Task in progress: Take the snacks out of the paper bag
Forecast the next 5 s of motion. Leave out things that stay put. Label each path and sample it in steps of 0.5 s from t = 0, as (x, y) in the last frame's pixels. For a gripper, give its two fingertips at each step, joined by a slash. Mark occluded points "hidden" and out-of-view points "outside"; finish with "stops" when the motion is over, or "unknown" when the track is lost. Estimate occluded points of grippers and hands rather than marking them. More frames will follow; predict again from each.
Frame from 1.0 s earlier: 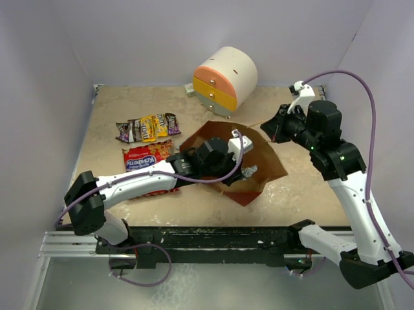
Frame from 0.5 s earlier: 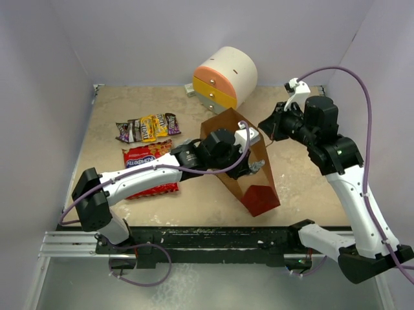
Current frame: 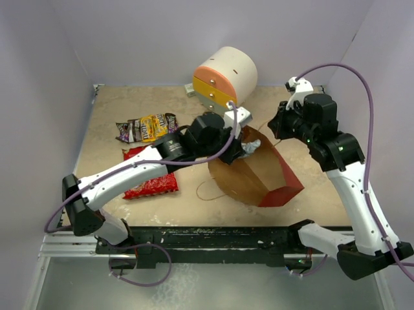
red and brown paper bag: (255, 168) (266, 162) (271, 162) (266, 160) (253, 150) (255, 148) (263, 149) (282, 162) (299, 175) stops
small silver snack packet: (250, 147) (211, 119) hidden hidden hidden (191, 172) stops
robot's left gripper: (244, 152)/(244, 152) (206, 123)/(206, 123) (195, 159)/(195, 159) (188, 168)/(193, 172) (172, 154)/(193, 163) (172, 122)/(196, 135) (174, 115)/(199, 126) (171, 112)/(198, 118) (175, 114)/(201, 120) (182, 122)/(207, 127) (168, 129)/(193, 132)
robot's right gripper: (269, 123)/(269, 123) (292, 120)/(292, 120) (289, 117)/(289, 117) (282, 114)/(282, 114) (271, 105)/(271, 105) (291, 122)/(291, 122) (300, 118)/(306, 119) (303, 112)/(321, 115) (276, 109)/(276, 109) (246, 145)/(258, 146) (241, 146)/(253, 147)

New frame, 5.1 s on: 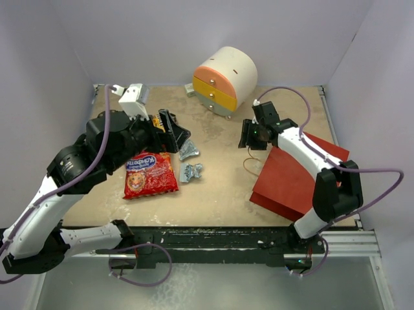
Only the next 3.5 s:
red and brown paper bag: (299, 175) (275, 169) (258, 157) (276, 154) (288, 157) (290, 158) stops
robot's left gripper: (165, 130)/(189, 132) (163, 131)/(188, 133) (173, 124)/(199, 127) (179, 121)/(205, 126) (210, 130)/(232, 134) (220, 128)/(239, 131) (186, 89)/(210, 92) (71, 68)/(106, 71)
robot's right gripper: (239, 147)/(250, 148) (236, 131)/(236, 131) (275, 126)/(275, 126) (312, 140)/(312, 140) (332, 146)/(337, 148) (320, 132)/(340, 137) (313, 97)/(345, 100) (337, 89)/(375, 82)

